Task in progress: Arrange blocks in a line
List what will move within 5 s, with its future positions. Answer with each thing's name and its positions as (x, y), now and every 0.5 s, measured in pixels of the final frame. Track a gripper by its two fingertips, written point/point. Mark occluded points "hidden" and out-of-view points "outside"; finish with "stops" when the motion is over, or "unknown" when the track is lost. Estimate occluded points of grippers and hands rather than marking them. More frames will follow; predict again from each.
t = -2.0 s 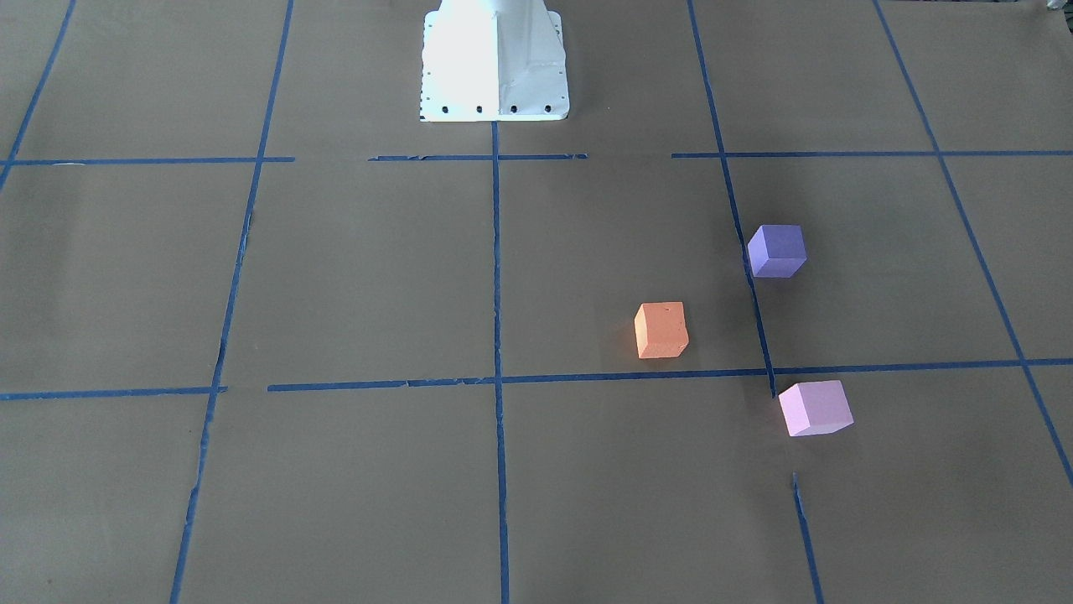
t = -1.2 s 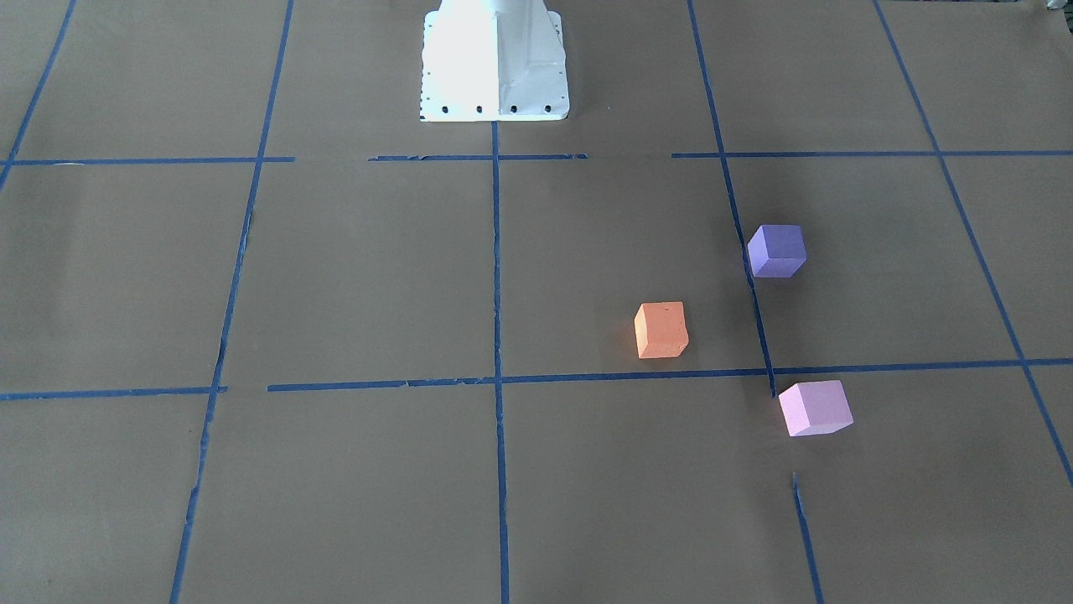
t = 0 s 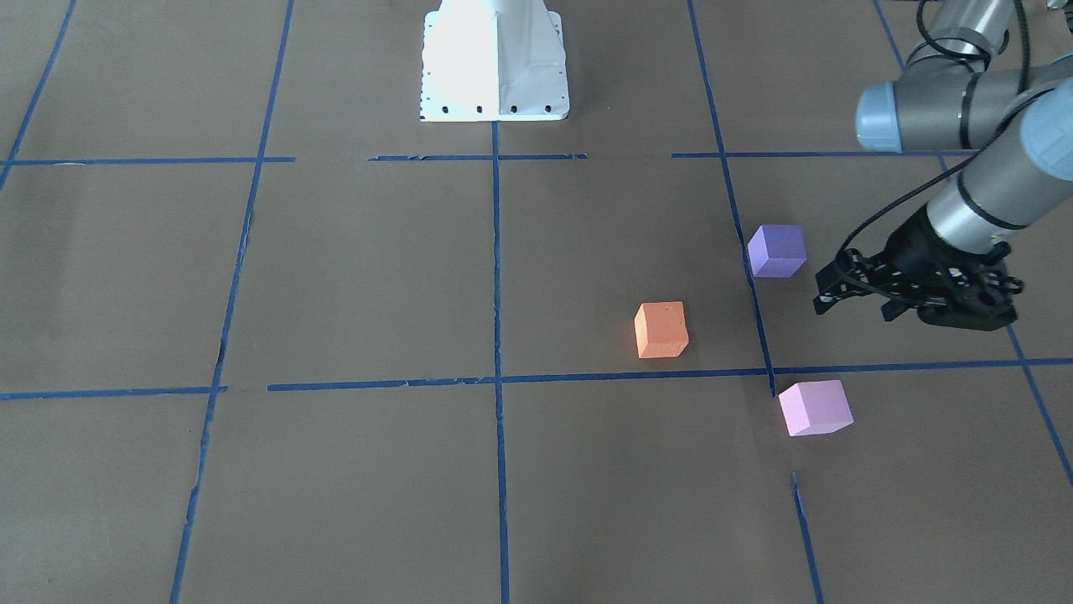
orange block: (661, 331) (661, 331) (661, 331) (661, 331) (661, 331) (661, 331) (661, 331) (668, 329) (700, 324) (749, 317) (828, 305)
robot's left gripper: (883, 318)/(820, 310) (735, 321)/(673, 314) (703, 321)/(643, 320) (689, 321)/(631, 324) (681, 321)/(625, 326) (681, 327)/(626, 332) (679, 331)/(628, 335) (678, 337)/(635, 340) (683, 328)/(649, 330) (784, 321)/(747, 320) (840, 312)/(805, 311)

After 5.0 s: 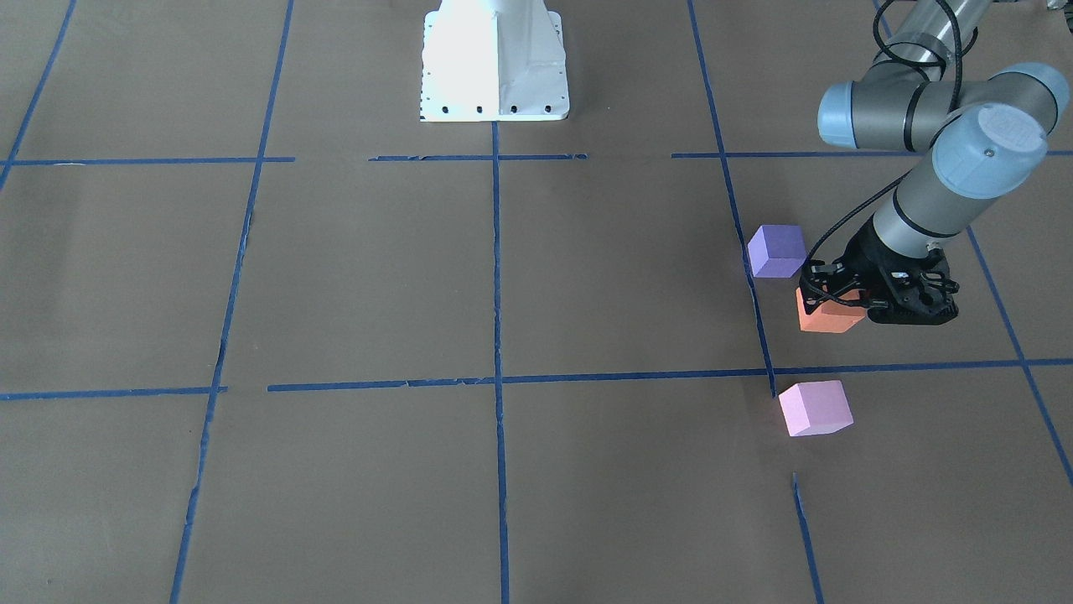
orange block: (828, 305) (816, 322) (808, 331) (805, 332) stops
robot's left gripper: (840, 312)/(805, 311) (828, 328)/(795, 328) (818, 340)/(786, 341) (815, 340)/(783, 342) (814, 342)/(783, 343) (812, 342)/(781, 343) (810, 341)/(779, 343) (808, 341)/(777, 342) (824, 338)/(770, 340) (828, 335)/(773, 335) (839, 323)/(782, 322)

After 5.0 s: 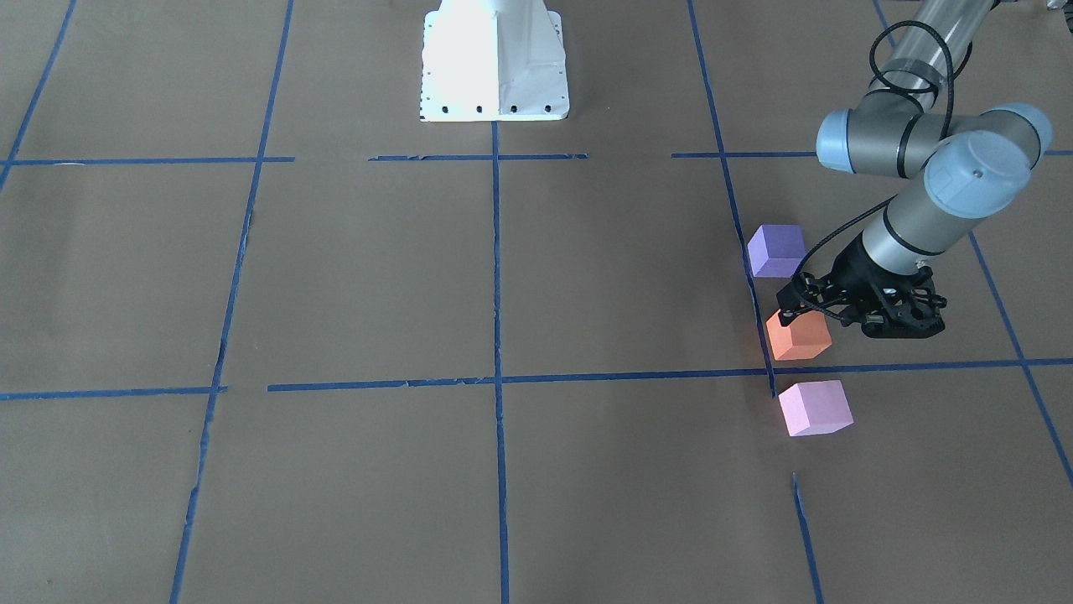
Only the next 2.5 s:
robot's left gripper: (839, 323)/(782, 322) (920, 285)/(858, 287) outside/(1025, 289) outside outside outside

